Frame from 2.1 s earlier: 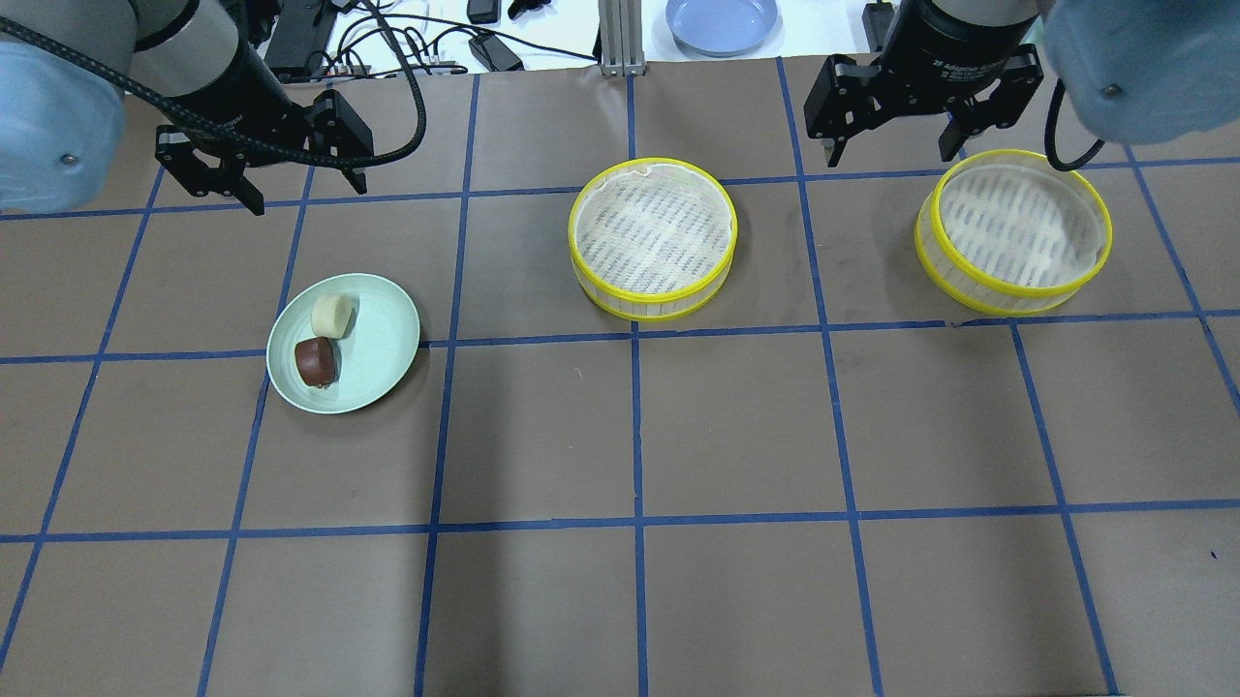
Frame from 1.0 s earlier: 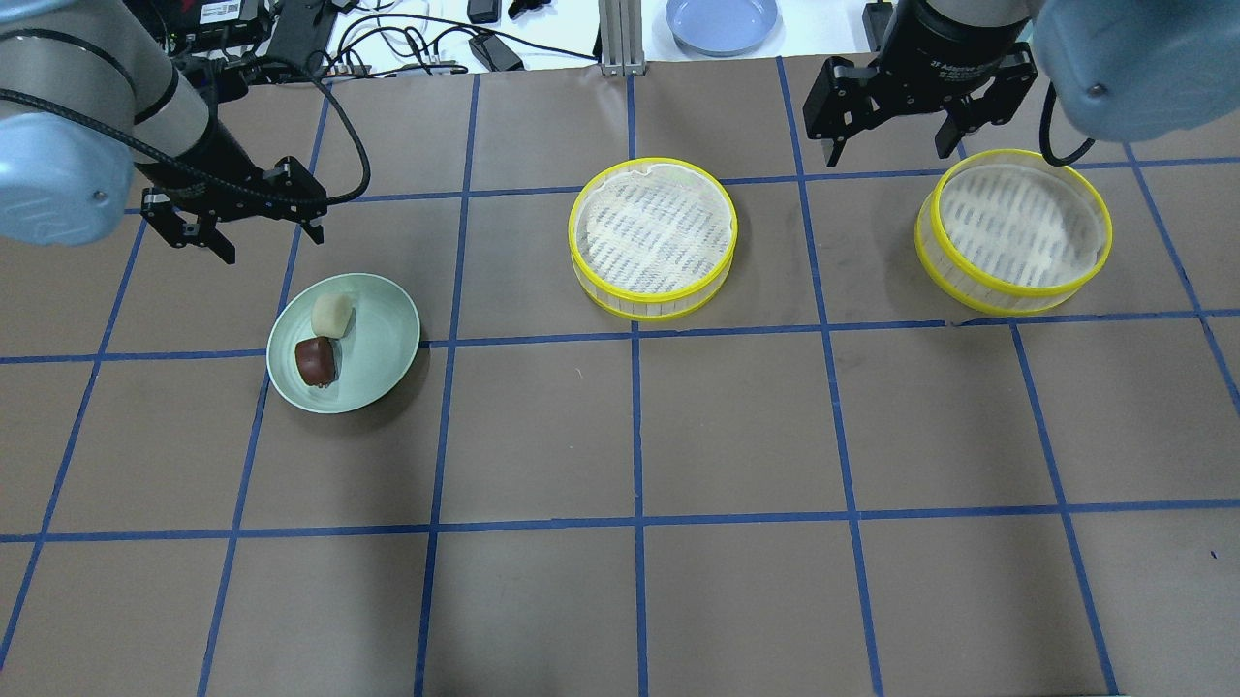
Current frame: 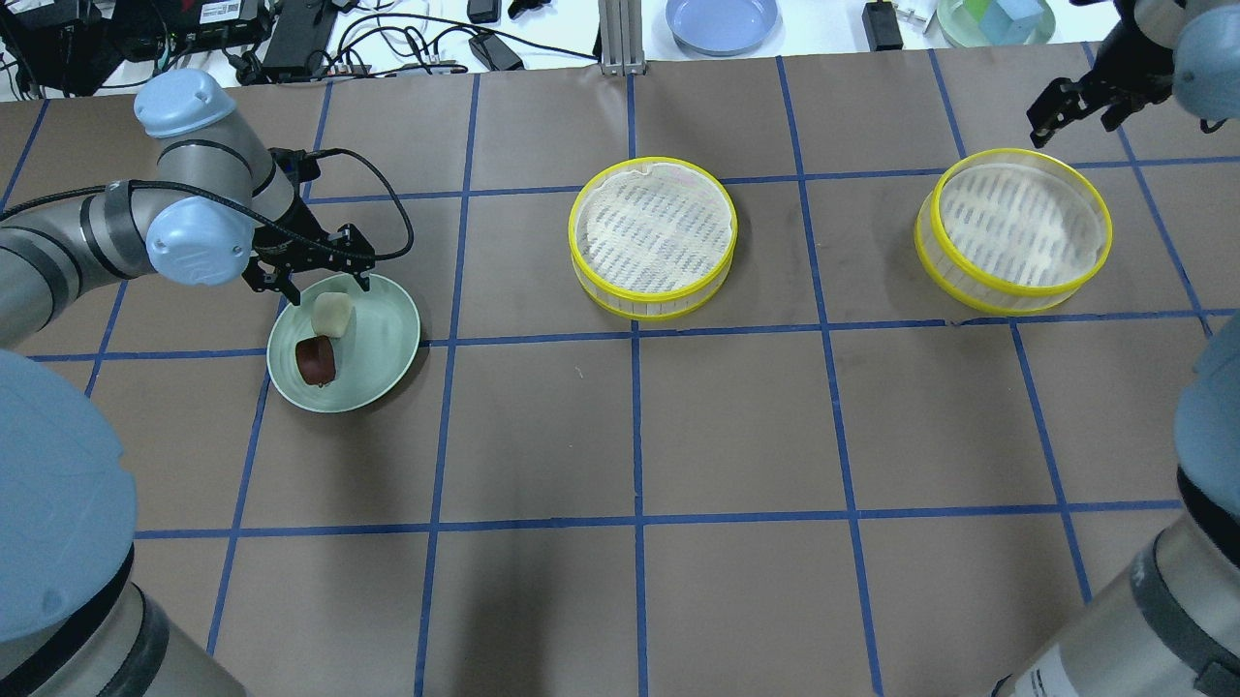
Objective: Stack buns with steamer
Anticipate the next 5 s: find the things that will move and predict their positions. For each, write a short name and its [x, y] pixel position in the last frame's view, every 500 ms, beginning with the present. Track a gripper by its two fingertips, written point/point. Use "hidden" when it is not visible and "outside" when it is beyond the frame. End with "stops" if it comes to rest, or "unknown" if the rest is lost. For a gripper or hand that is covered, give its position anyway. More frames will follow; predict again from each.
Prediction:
white bun: [331, 314] [334, 315] [381, 272] [458, 197] [542, 193] [611, 229] [604, 246] [603, 250] [603, 250] [603, 250] hidden
yellow steamer basket: [1013, 230] [1013, 230] [1016, 229] [1020, 227] [1012, 211] [995, 187] [970, 182] [931, 184] [819, 176] [691, 177] [639, 196]
robot's left gripper: [300, 301]/[364, 287] [321, 309]/[355, 304] [333, 280]/[341, 278] [431, 176]/[436, 173] [564, 180]/[568, 176] [599, 224]/[614, 209] [588, 232]/[632, 187] [548, 220]/[603, 177] [371, 245]/[439, 225] [288, 317]/[357, 302] [267, 353]/[334, 336]
robot's right gripper: [1036, 143]/[1102, 128] [1070, 196]/[1125, 184] [1078, 219]/[1107, 213] [1090, 213]/[1096, 212] [1091, 190]/[1097, 189] [1073, 171]/[1080, 169] [1049, 166]/[1055, 165] [992, 170]/[999, 169] [859, 171]/[866, 171] [752, 189]/[759, 190] [723, 205]/[729, 205]

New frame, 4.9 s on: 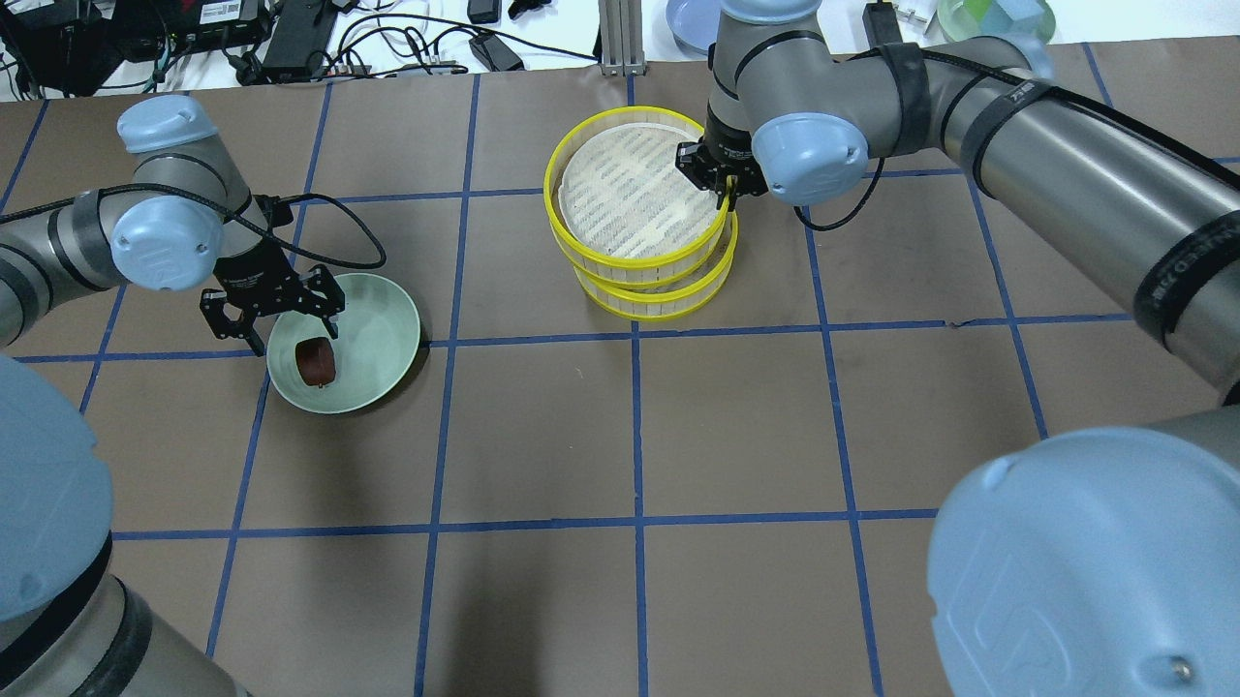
brown bun: [316, 360] [317, 360] [323, 346] [334, 301] [350, 256] [382, 224] [422, 194] [506, 163] [550, 173] [591, 186] [609, 190]
yellow steamer basket: [637, 196] [647, 200] [650, 202] [652, 204] [653, 205] [658, 206] stops
robot's left gripper: [265, 351]/[333, 335] [287, 352]/[350, 330] [316, 347]/[336, 339] [321, 303]/[327, 300] [346, 243]/[350, 240] [375, 204]/[378, 200] [412, 180]/[416, 176] [500, 148]/[502, 144] [577, 143]/[580, 138] [594, 175]/[616, 125] [516, 155]/[561, 92]
robot's right gripper: [722, 204]/[728, 205] [730, 207]/[736, 208] [732, 211]/[738, 212] [733, 216]/[739, 216] [735, 217]/[741, 218] [741, 214]/[747, 215] [744, 218]/[751, 219] [744, 223]/[750, 223] [739, 221]/[753, 222] [750, 184]/[821, 186] [808, 163]/[895, 152]

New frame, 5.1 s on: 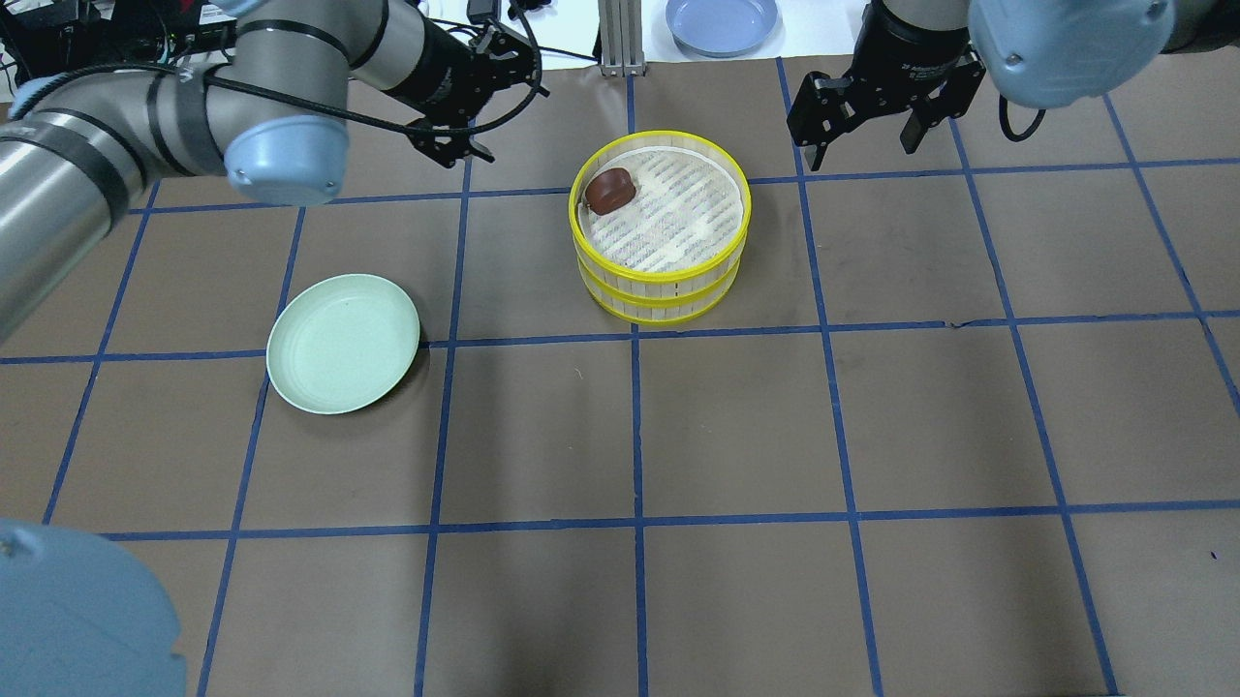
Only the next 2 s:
robot's left gripper: [487, 155]/[537, 96] [338, 178]/[413, 151] [292, 193]/[377, 171] [283, 226]/[371, 203] [283, 236]/[372, 213]
robot's right gripper: [813, 163]/[901, 148] [825, 159]/[916, 141] [826, 152]/[919, 135] [827, 151]/[920, 133] [837, 150]/[932, 131]

